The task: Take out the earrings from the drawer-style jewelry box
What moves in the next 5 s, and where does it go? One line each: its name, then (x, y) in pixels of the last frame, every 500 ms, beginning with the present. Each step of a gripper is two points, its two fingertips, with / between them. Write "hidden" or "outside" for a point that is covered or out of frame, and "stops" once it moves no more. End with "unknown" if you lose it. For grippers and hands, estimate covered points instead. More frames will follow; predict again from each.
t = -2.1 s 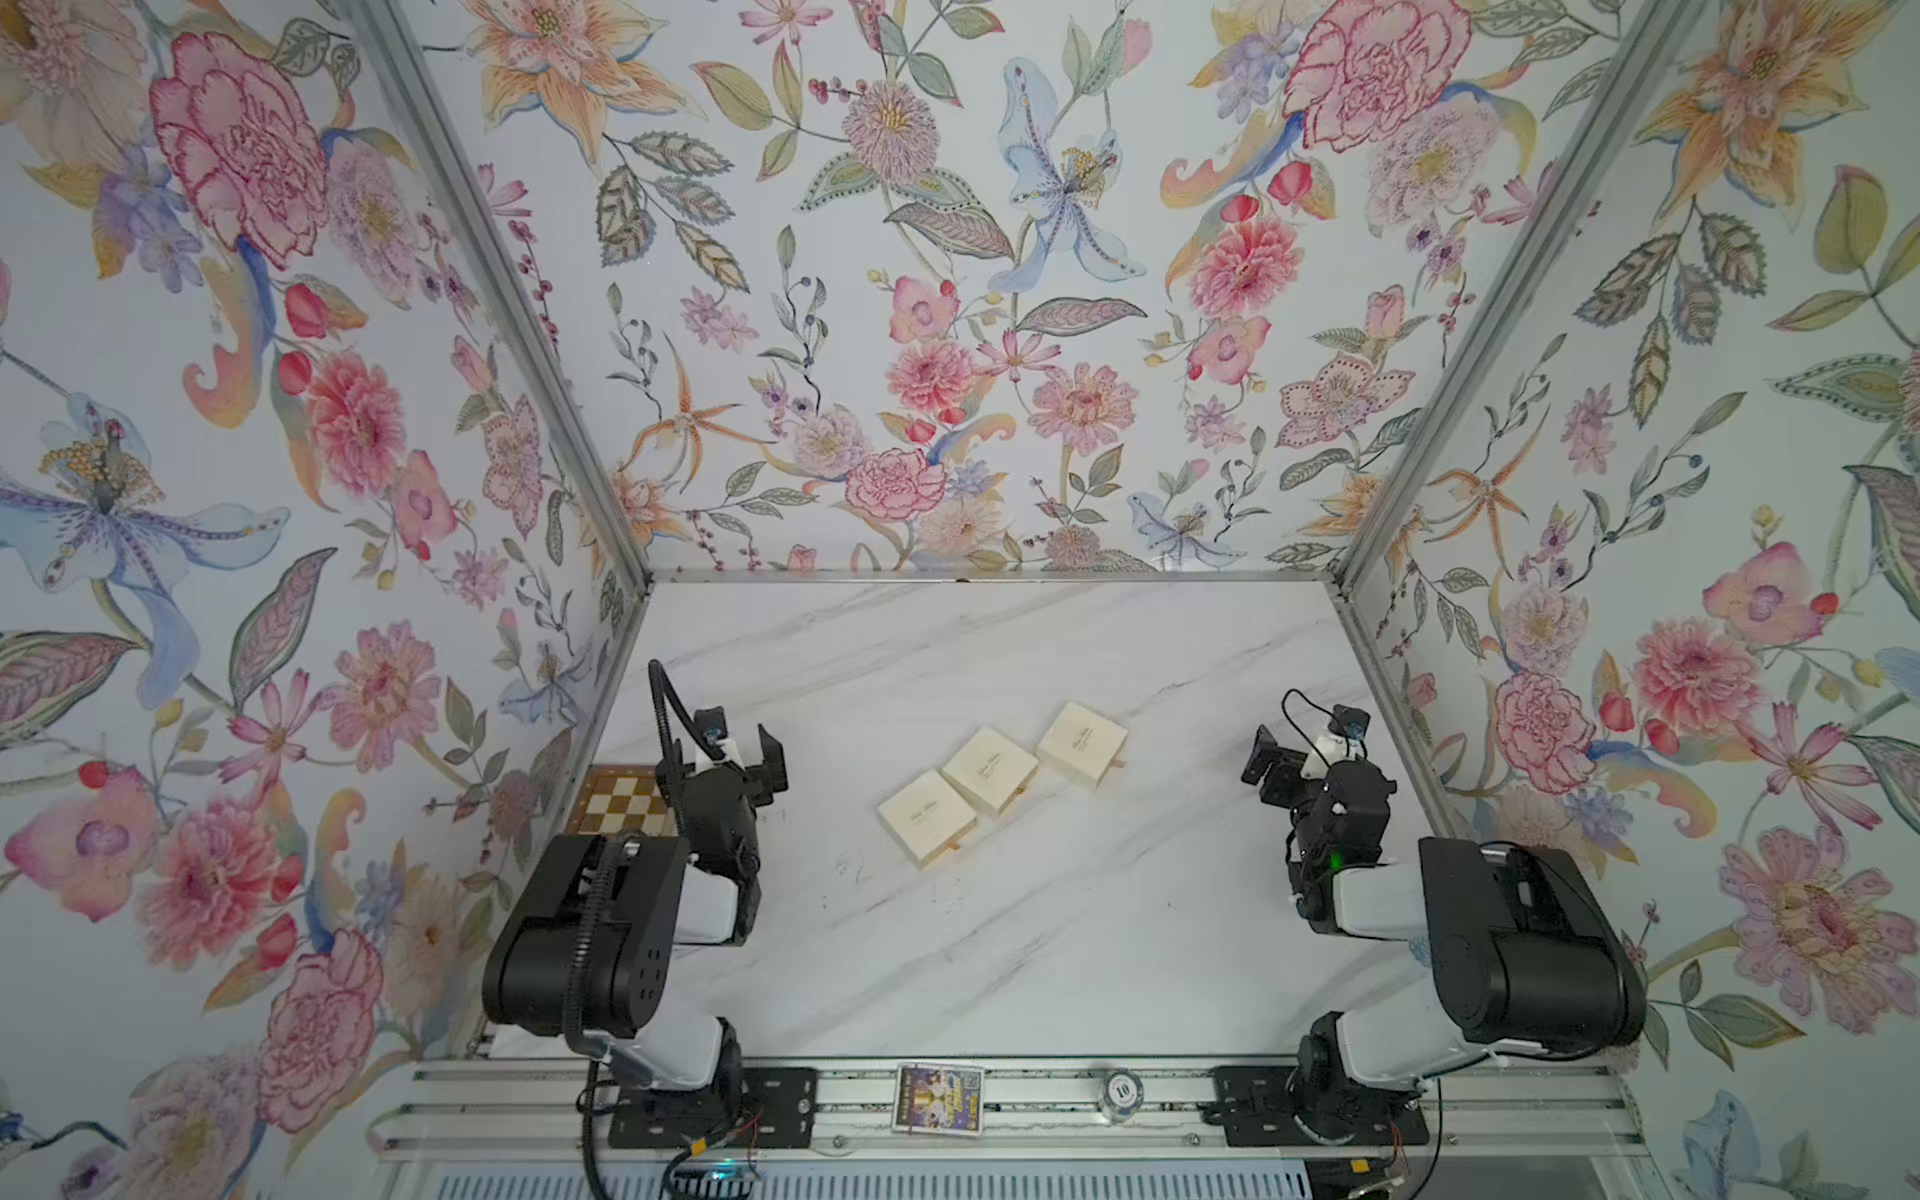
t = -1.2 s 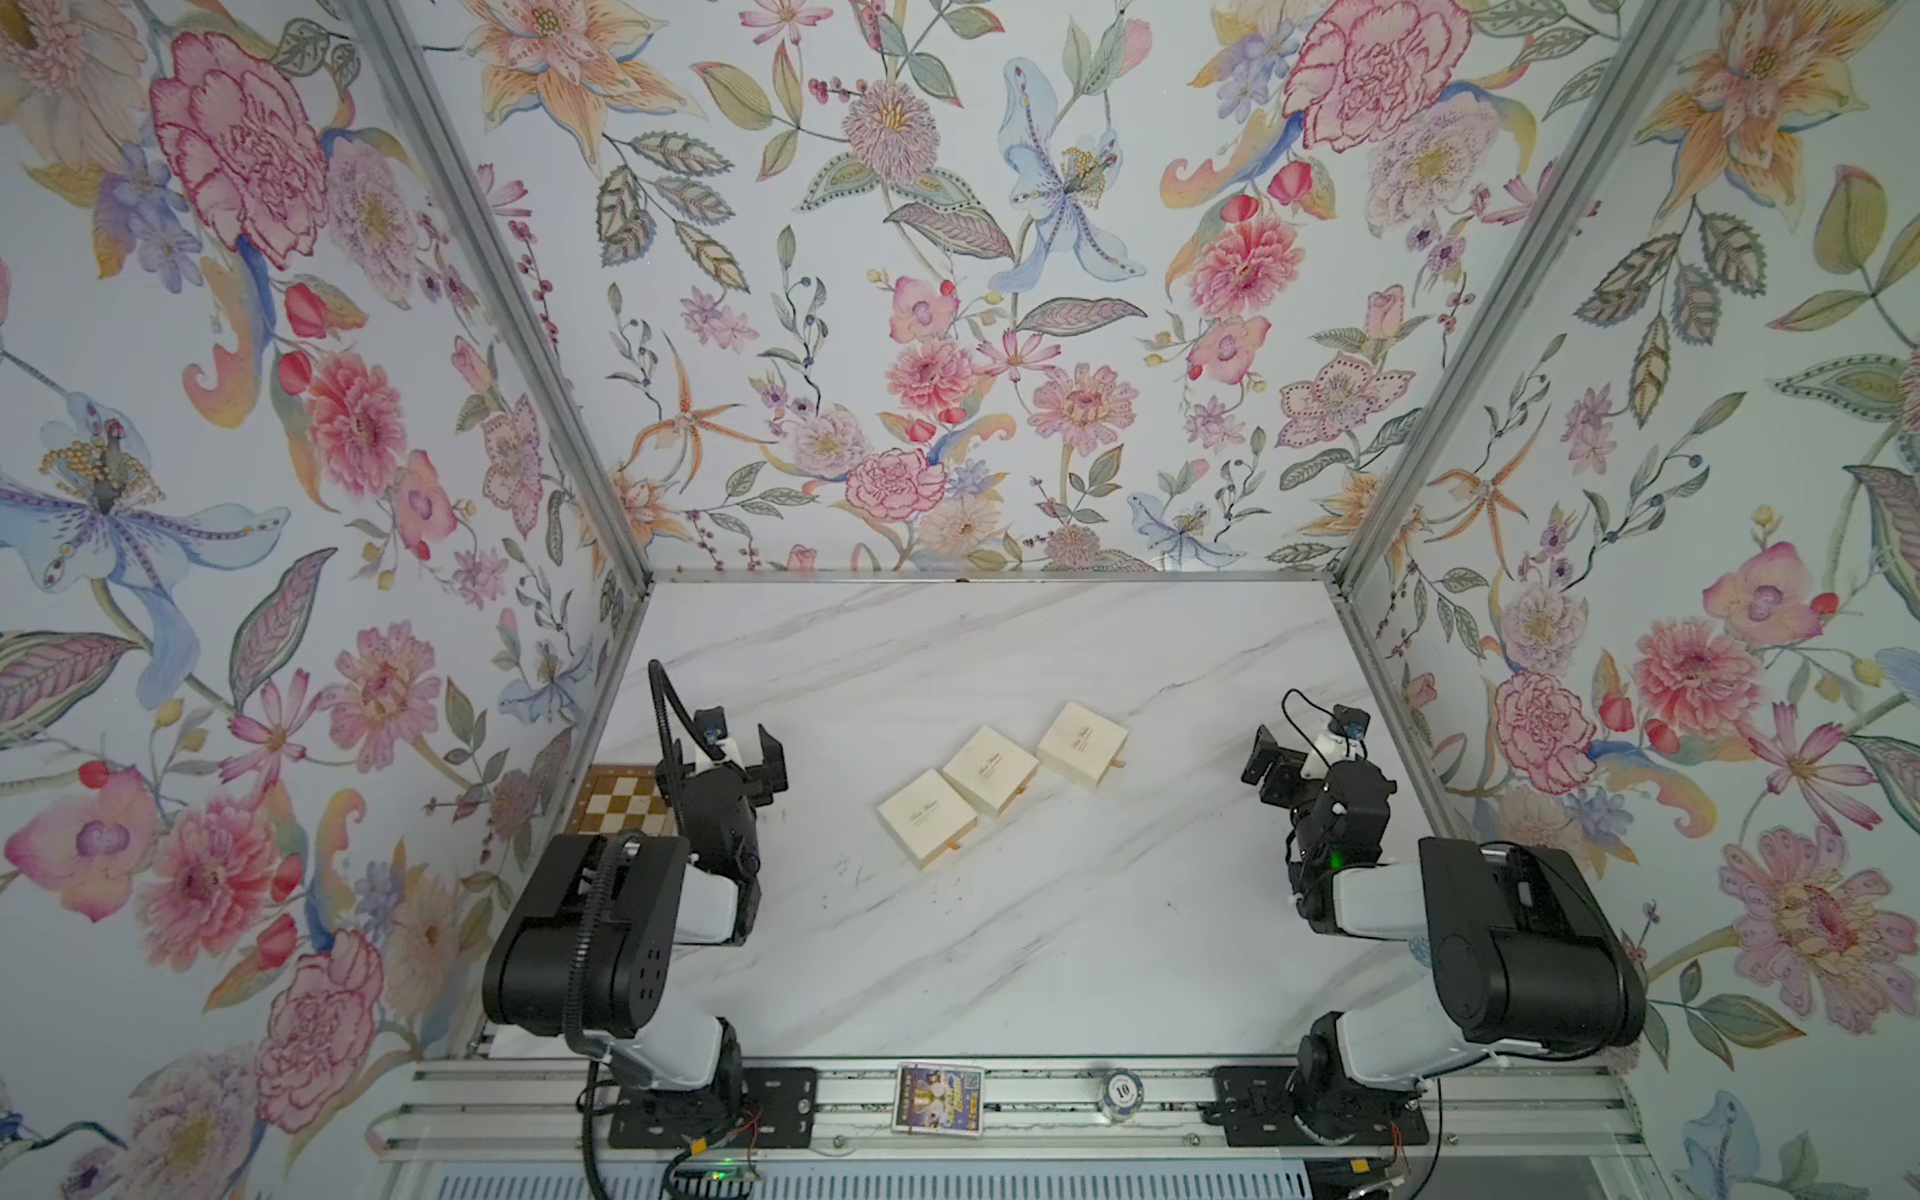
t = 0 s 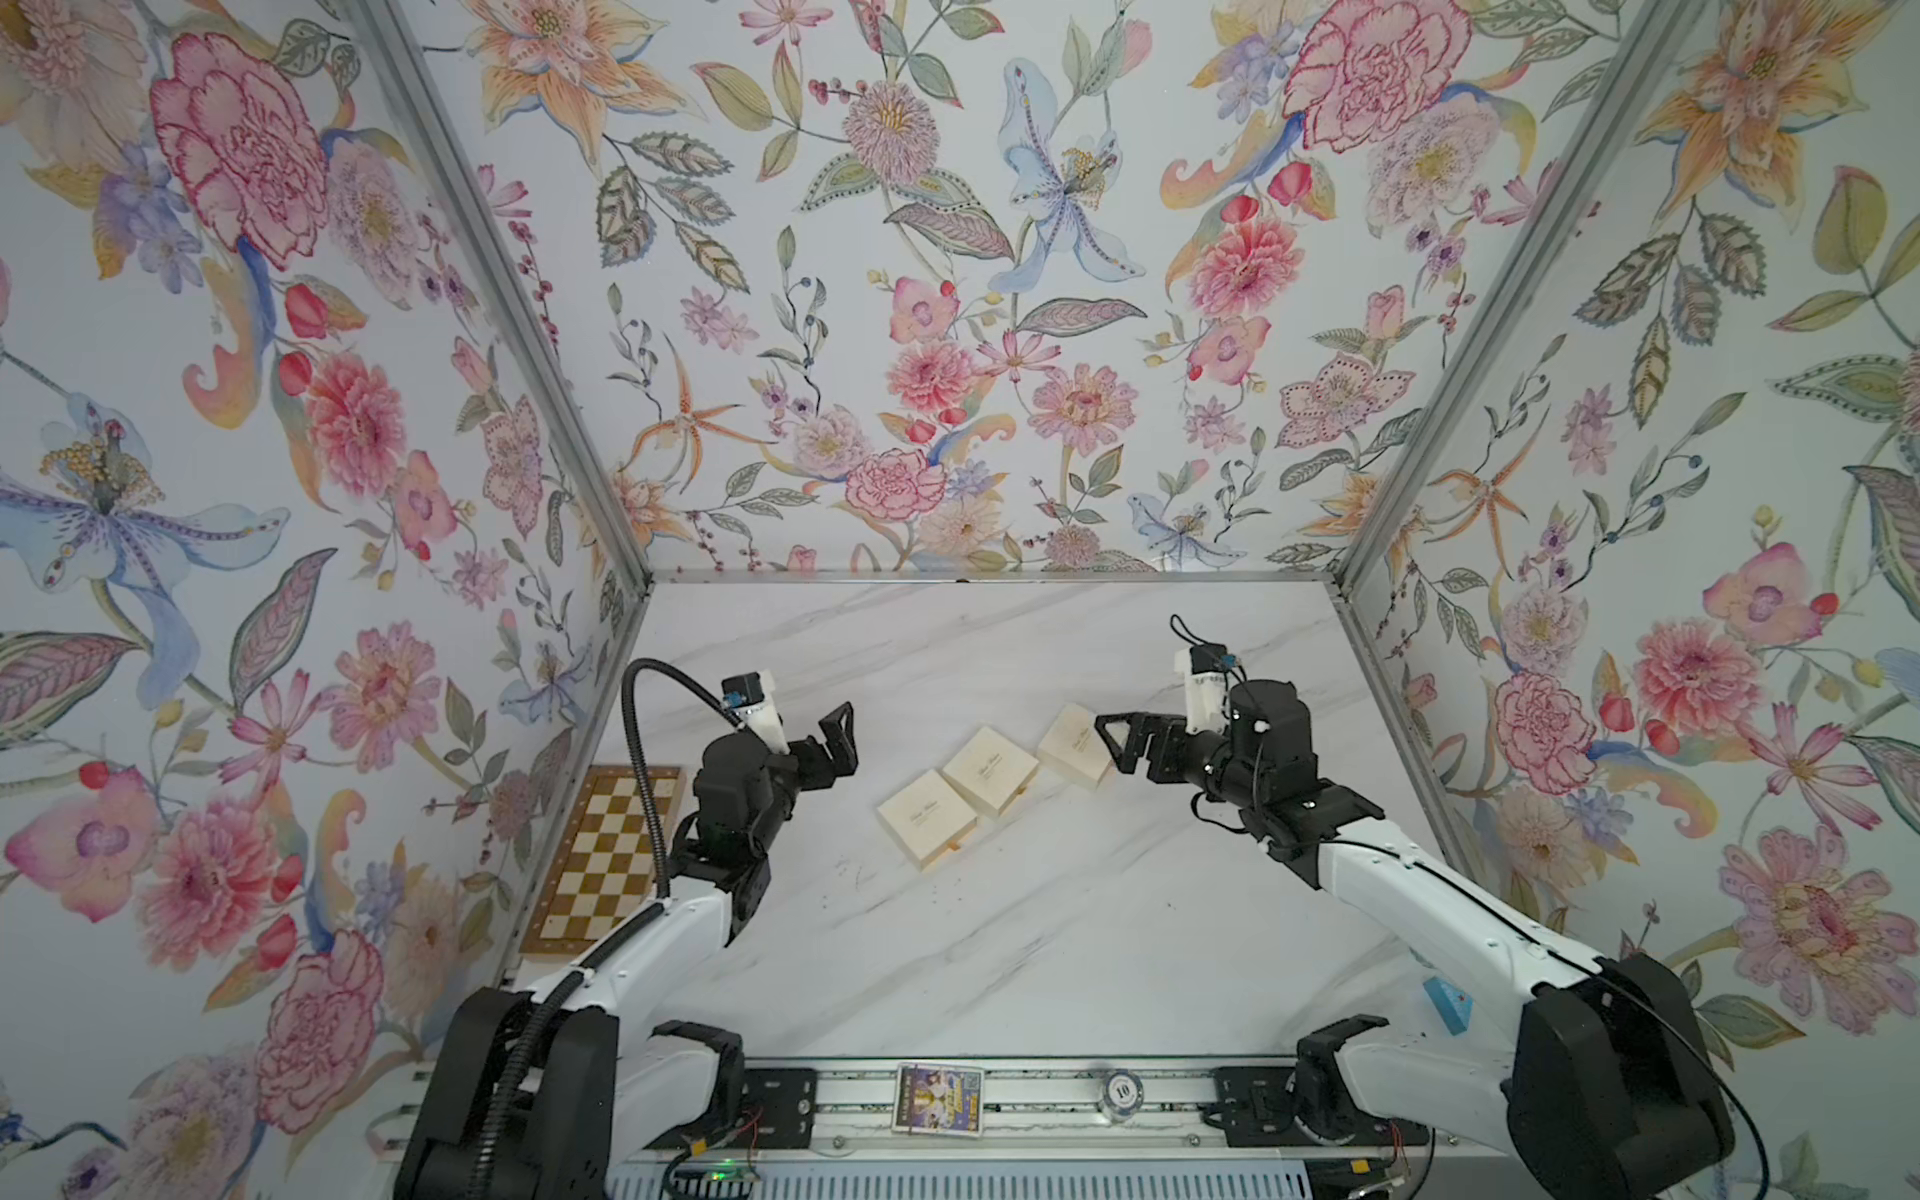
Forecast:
robot's left gripper: (780, 717)/(848, 706) (829, 715)/(892, 708) (866, 726)/(899, 722) (878, 751)/(899, 748) (900, 766)/(911, 765) (915, 778)/(916, 777) (918, 793)/(919, 793) (915, 805)/(917, 805) (908, 825)/(909, 825) (917, 762)/(918, 762) (923, 817)/(924, 817)
robot's right gripper: (1102, 719)/(1158, 722) (1016, 789)/(1059, 793) (983, 836)/(1015, 837) (972, 843)/(1000, 843) (971, 850)/(992, 850) (975, 850)/(990, 850) (982, 852)/(993, 853) (978, 861)/(987, 861) (982, 853)/(993, 853) (998, 822)/(1009, 825) (990, 845)/(998, 848)

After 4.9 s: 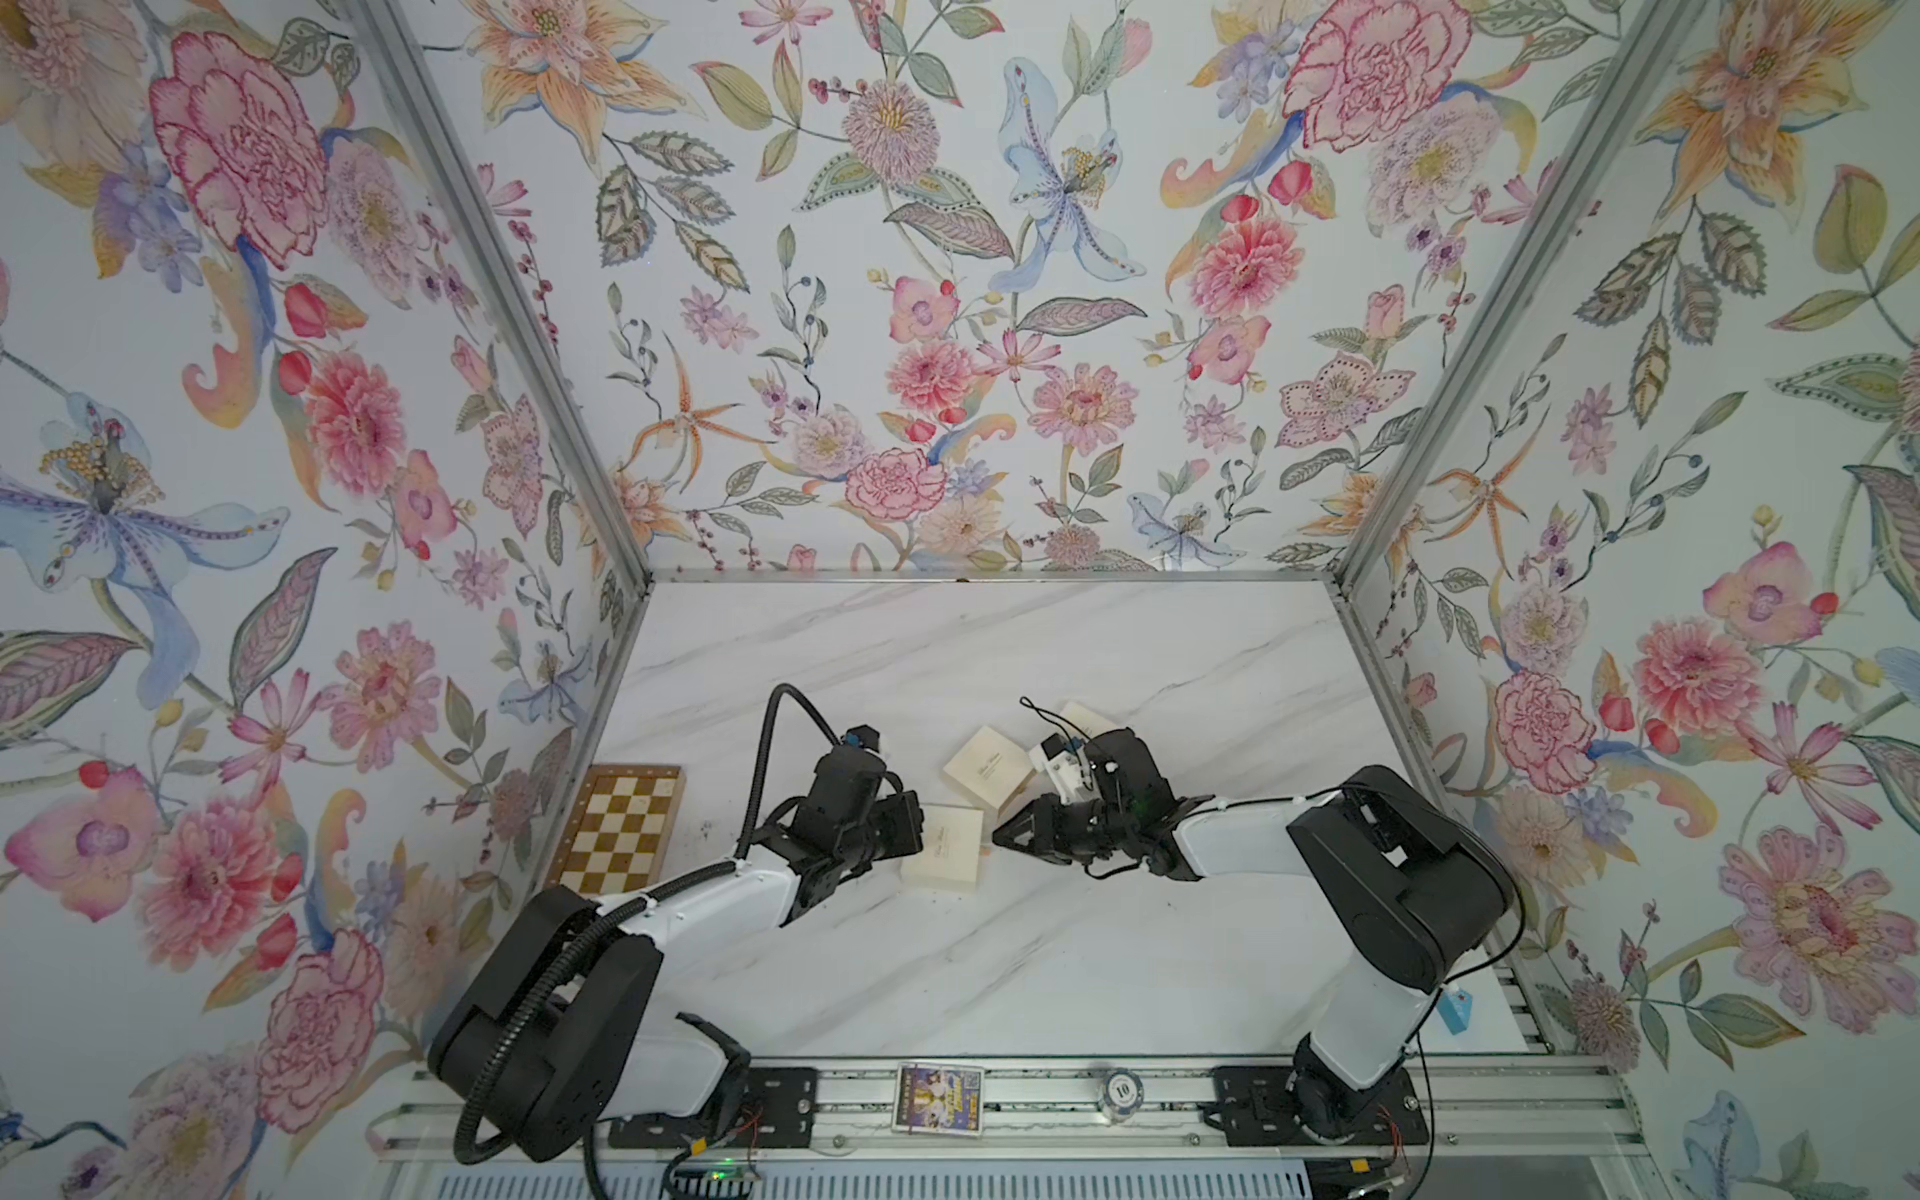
robot's right gripper: (993, 838)/(1002, 841) (983, 840)/(993, 843) (984, 845)/(993, 848) (982, 847)/(992, 851) (982, 850)/(990, 853) (981, 852)/(985, 854) (982, 849)/(983, 850) (992, 848)/(992, 848) (1009, 848)/(1009, 848) (1040, 848)/(1040, 848) (1033, 871)/(1034, 871)

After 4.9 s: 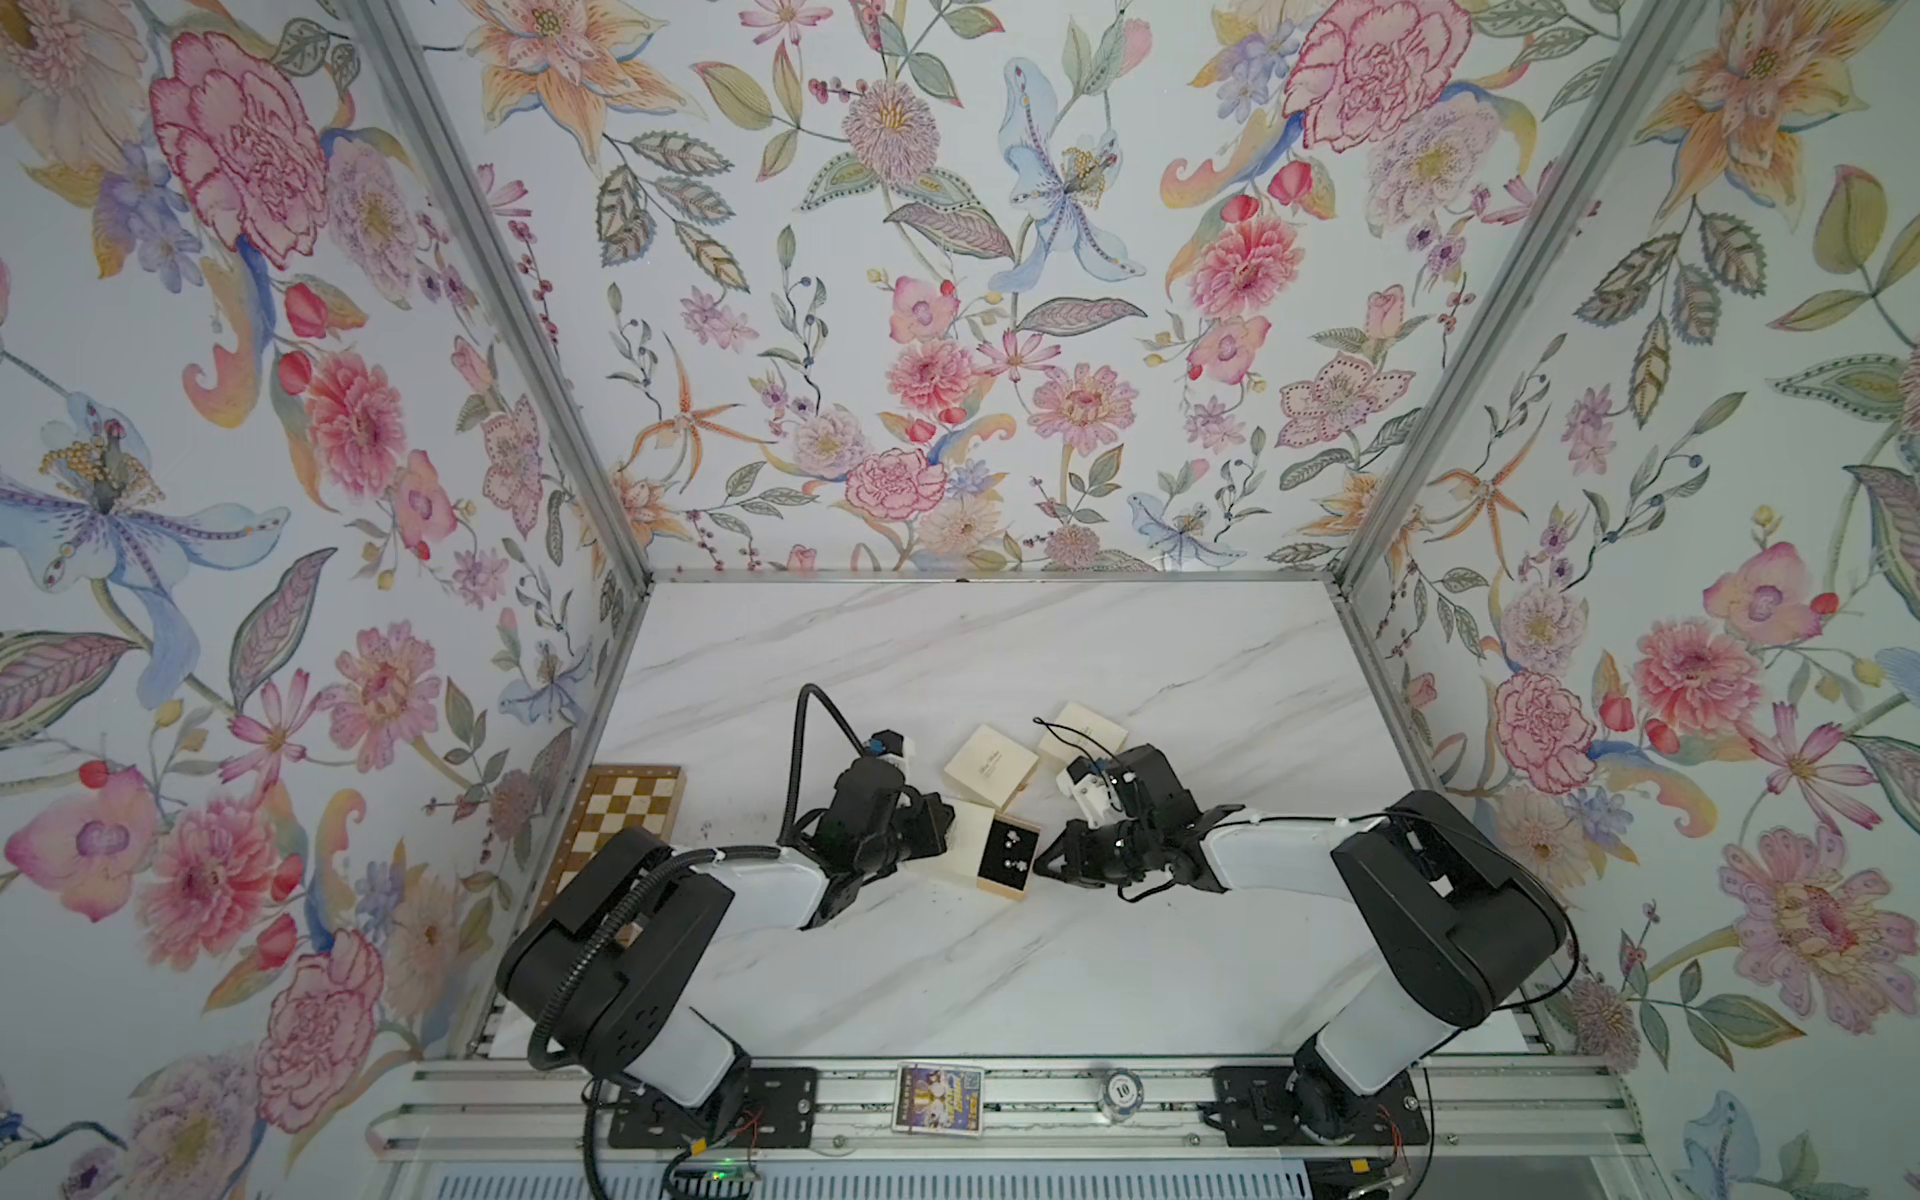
robot's right gripper: (1035, 869)/(1036, 869) (1036, 868)/(1050, 869) (1004, 825)/(1017, 818) (1007, 861)/(1016, 854) stops

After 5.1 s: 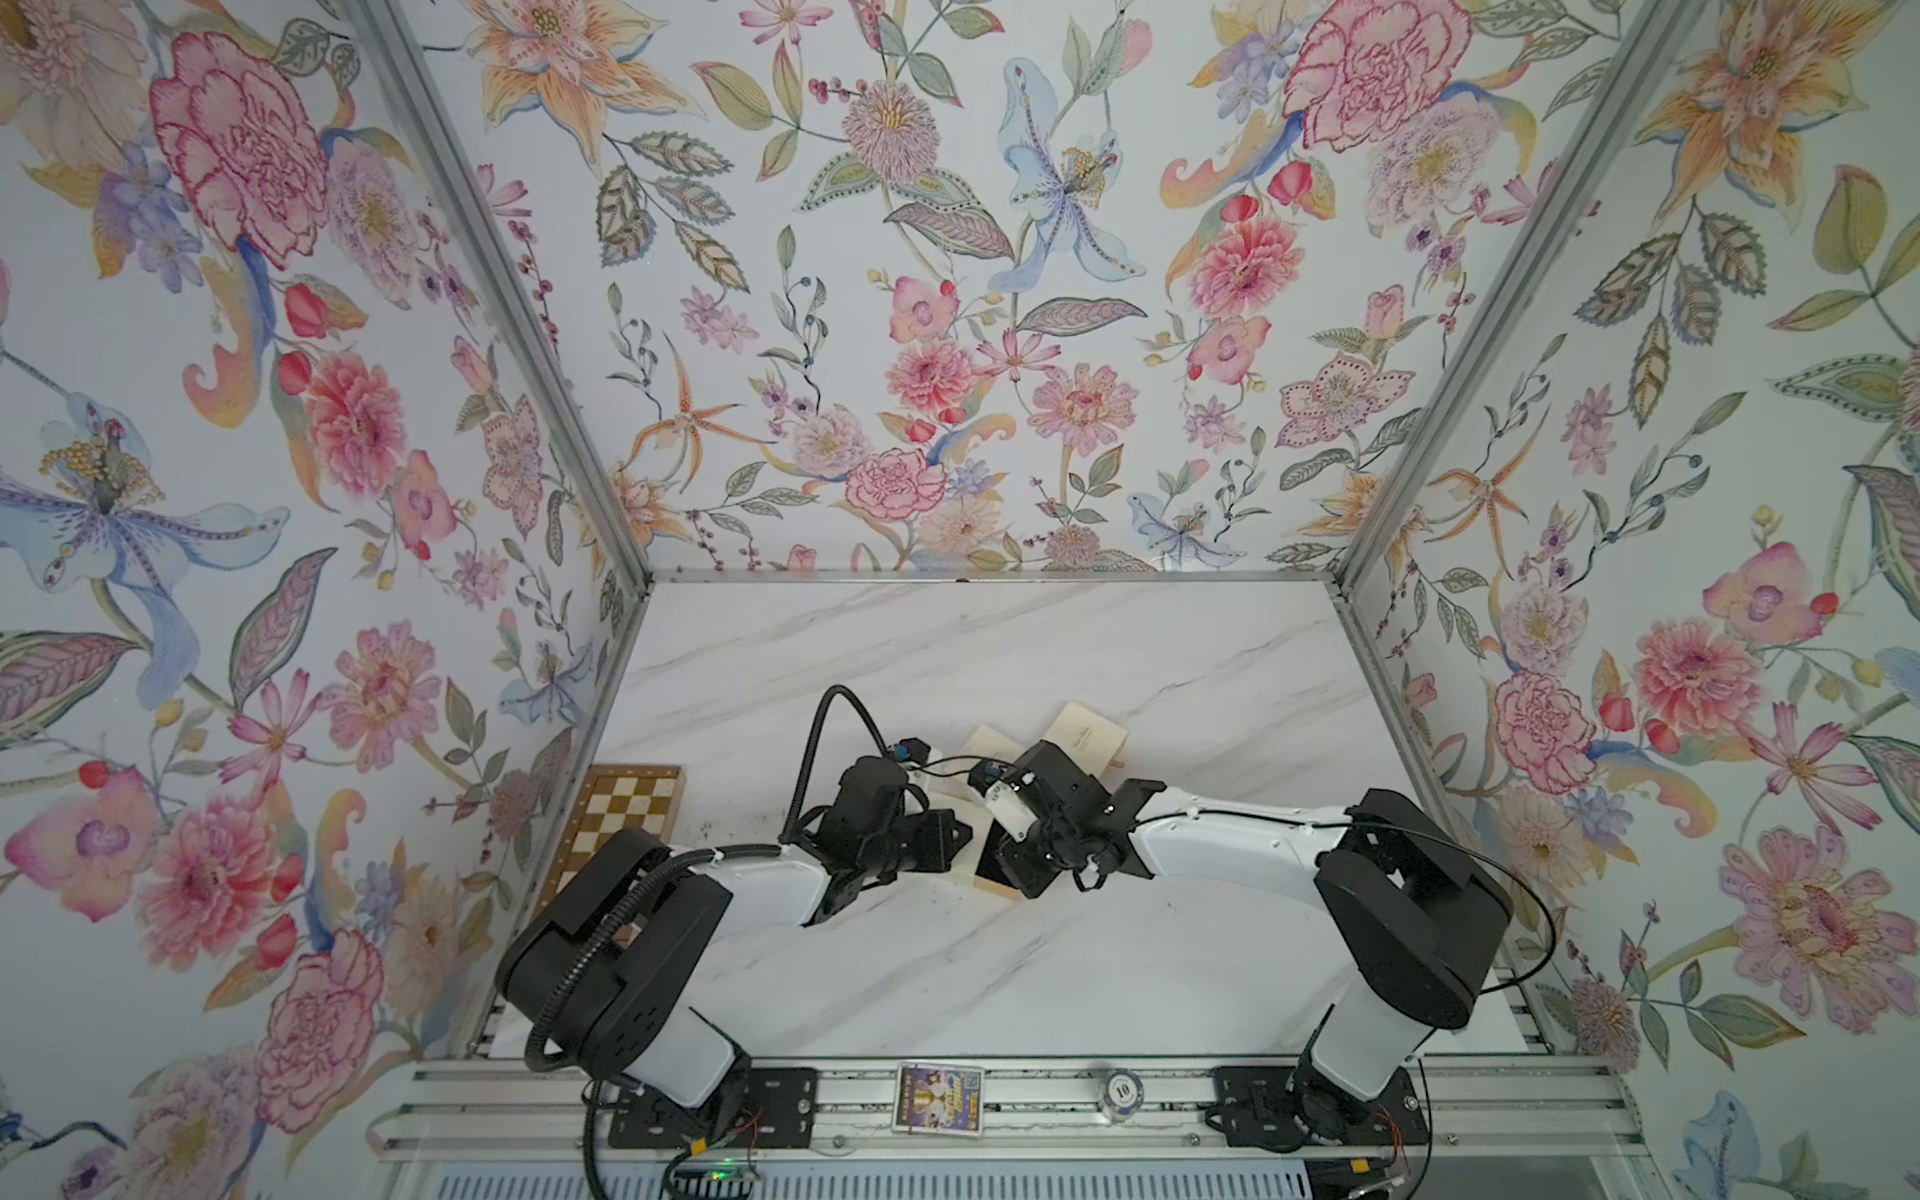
robot's right gripper: (1000, 861)/(1005, 856) (999, 857)/(1003, 853) (1005, 857)/(1008, 853) (1040, 822)/(1042, 820) (1111, 810)/(1113, 809) (1057, 866)/(1059, 865) (1052, 872)/(1054, 871) (1050, 873)/(1058, 871) (1047, 846)/(1058, 841) (1019, 830)/(1030, 823) (1005, 843)/(1014, 837)

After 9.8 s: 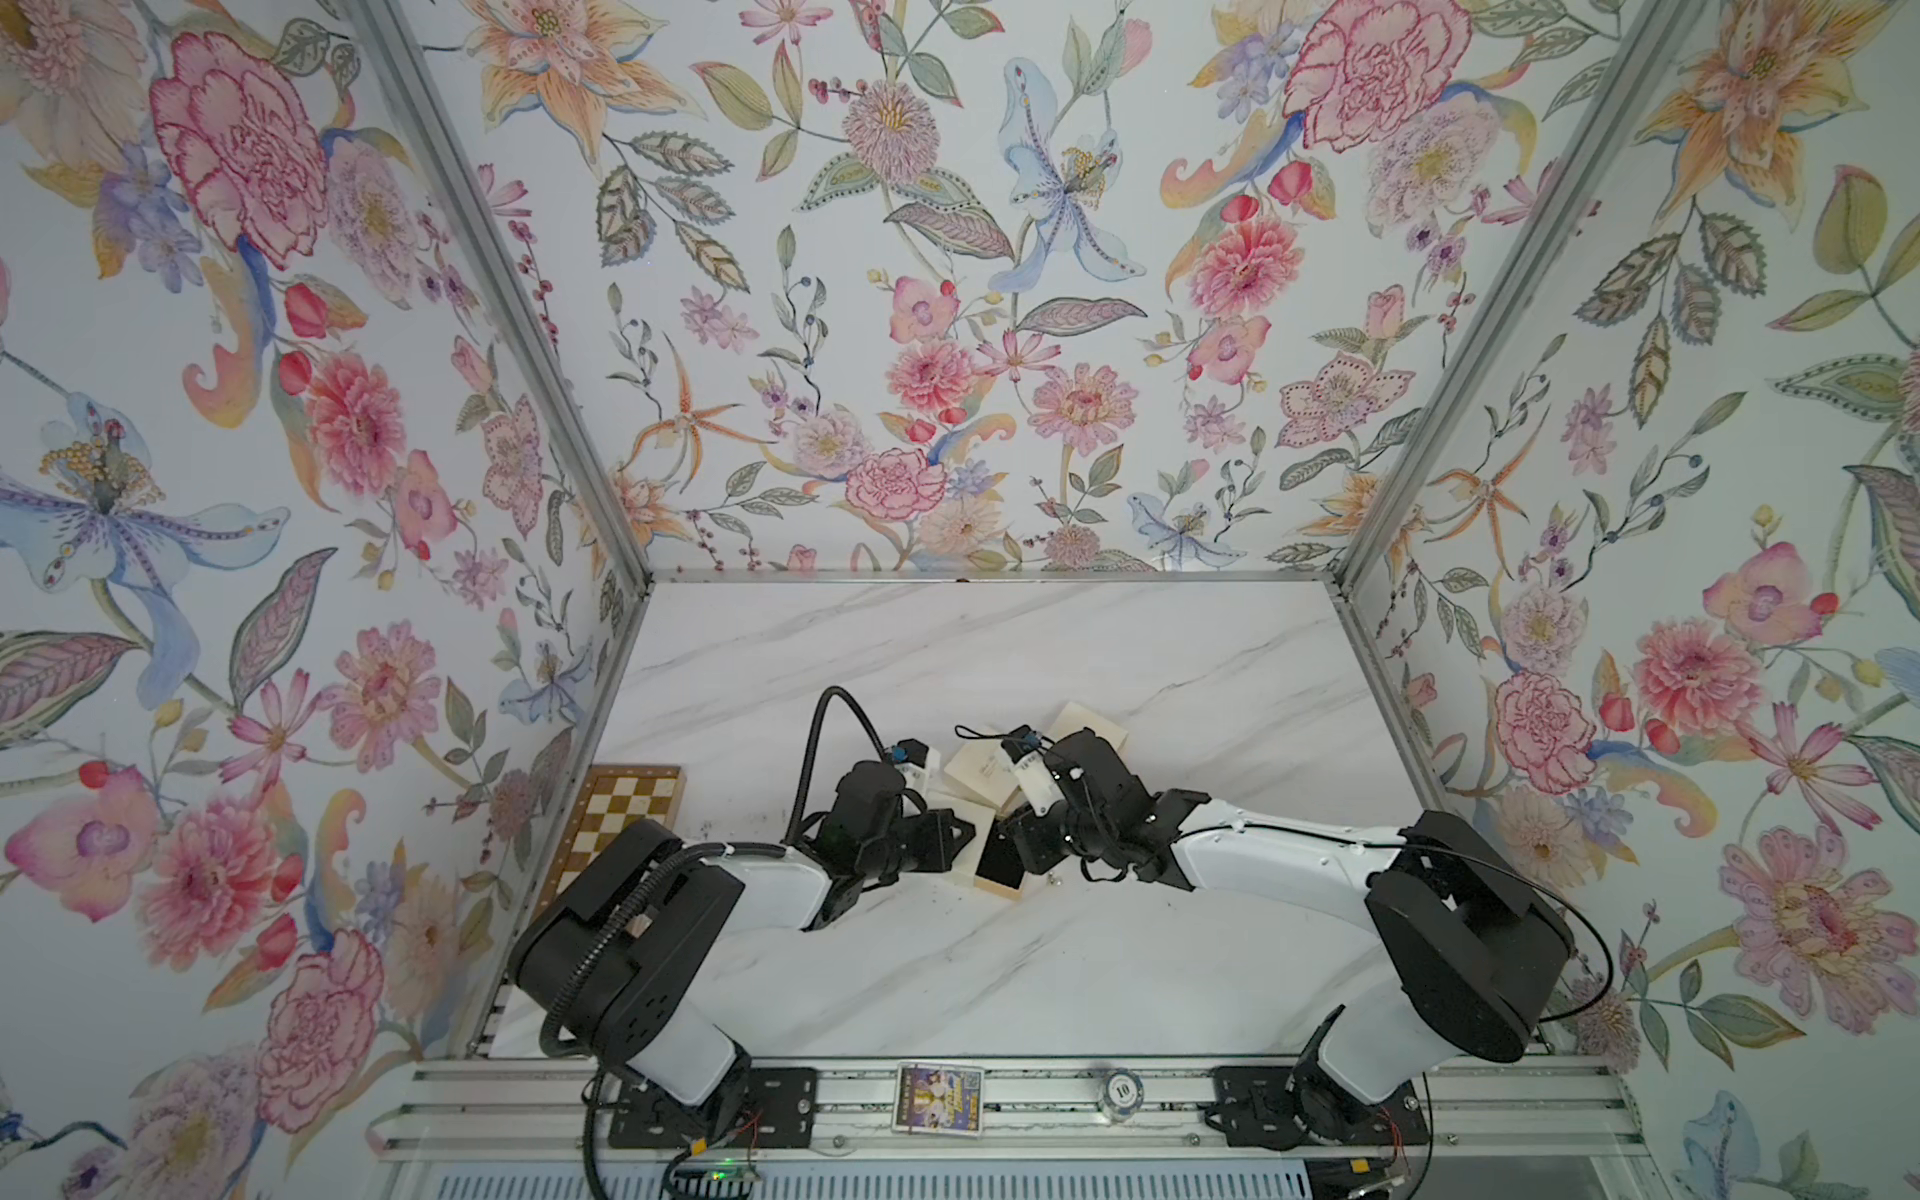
robot's left gripper: (971, 834)/(972, 834) (973, 832)/(974, 832) (974, 833)/(975, 833) (974, 833)/(975, 833) (974, 833)/(974, 833) (964, 841)/(965, 841) (964, 841)/(965, 841) (964, 841)/(965, 841) (964, 841)/(965, 841) (970, 802)/(971, 802) (924, 798)/(925, 798)
robot's right gripper: (1001, 828)/(1005, 826) (1040, 821)/(1045, 819) (1062, 843)/(1067, 841) (1053, 859)/(1058, 857) (1046, 858)/(1061, 852) (1046, 858)/(1065, 851) (1044, 852)/(1067, 844) (1043, 848)/(1068, 840) (1042, 847)/(1067, 840) (1052, 838)/(1073, 833) (1044, 831)/(1054, 827)

